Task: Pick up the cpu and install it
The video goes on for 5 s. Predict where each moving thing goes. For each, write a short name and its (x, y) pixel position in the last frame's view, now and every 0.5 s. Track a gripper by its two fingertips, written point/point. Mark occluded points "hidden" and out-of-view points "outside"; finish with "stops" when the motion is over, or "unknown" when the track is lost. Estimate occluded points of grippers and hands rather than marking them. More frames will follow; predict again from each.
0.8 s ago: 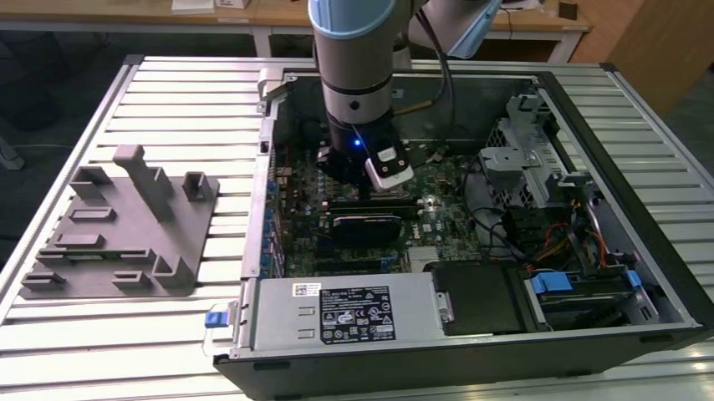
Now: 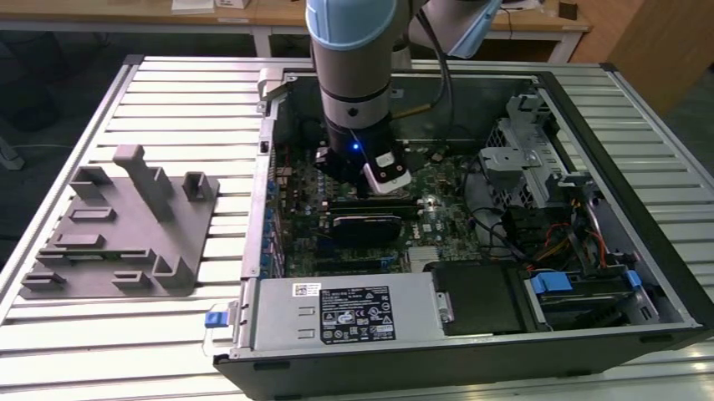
gripper: (364, 203)/(364, 203) (363, 204)/(363, 204) (363, 205)/(363, 205) (363, 206)/(363, 206) (362, 206)/(362, 206) (359, 207)/(359, 207) (355, 205)/(355, 205) stops

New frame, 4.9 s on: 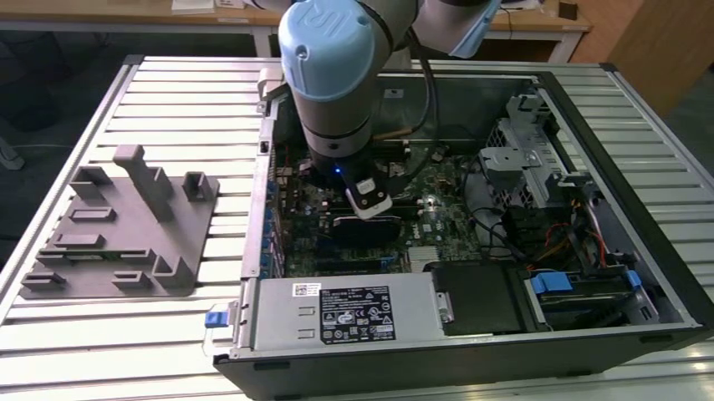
gripper: (350, 206)/(350, 206) (349, 206)/(349, 206) (349, 205)/(349, 205) (349, 202)/(349, 202) (350, 198)/(349, 198) (351, 197)/(351, 197) (357, 199)/(356, 199) (364, 198)/(364, 198) (368, 194)/(368, 194) (372, 190)/(372, 190) (376, 187)/(375, 187)

